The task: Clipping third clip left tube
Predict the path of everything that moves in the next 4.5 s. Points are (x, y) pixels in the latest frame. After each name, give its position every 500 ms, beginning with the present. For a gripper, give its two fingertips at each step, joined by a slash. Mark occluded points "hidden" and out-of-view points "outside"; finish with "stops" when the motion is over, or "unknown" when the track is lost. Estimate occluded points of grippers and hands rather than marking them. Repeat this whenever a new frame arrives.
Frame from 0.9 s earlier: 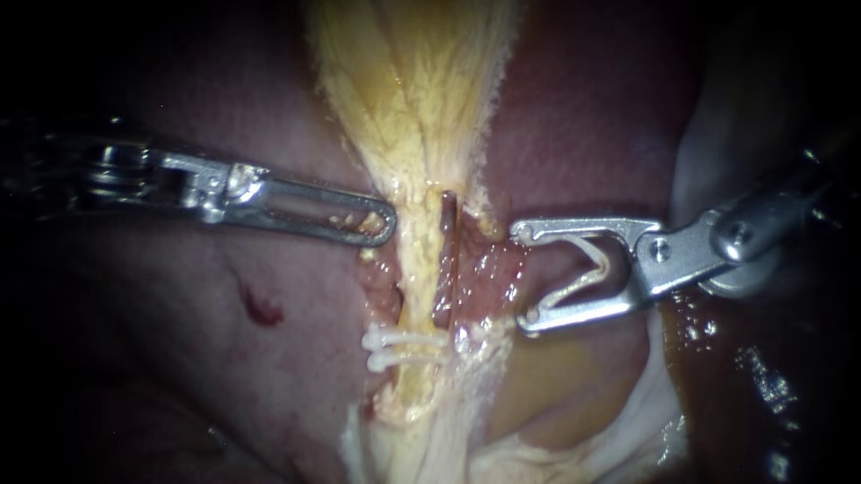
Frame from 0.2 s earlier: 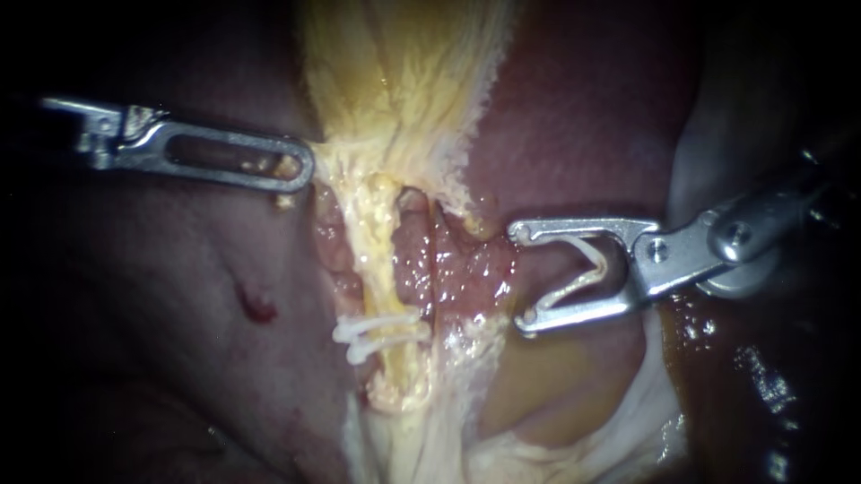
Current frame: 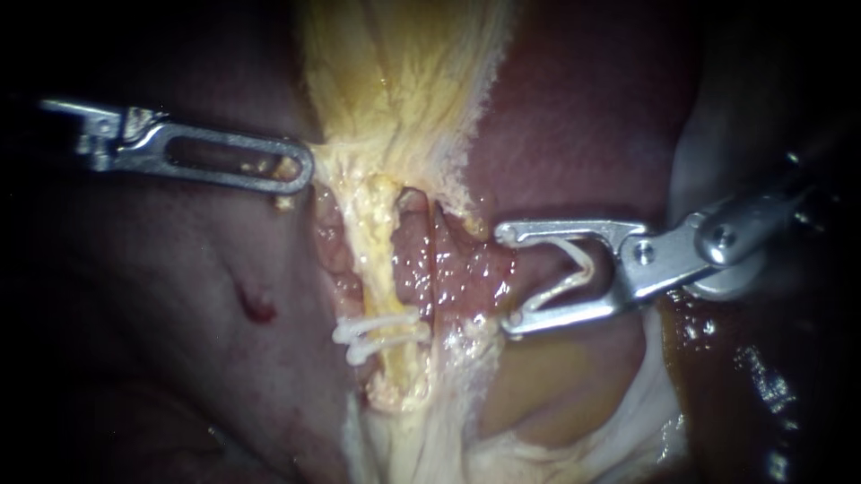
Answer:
white V-shaped surgical clip: (550, 276) (492, 283) (459, 285) (436, 294) (389, 312) (369, 308) (369, 288) (372, 272) (377, 275) (381, 266)
right clip applier gripper: (499, 233)/(506, 327) (445, 246)/(448, 331) (417, 251)/(417, 327) (399, 261)/(398, 336) (346, 283)/(352, 358) (318, 281)/(330, 352) (314, 261)/(328, 328) (316, 245)/(330, 310) (323, 248)/(333, 315) (329, 241)/(335, 301)

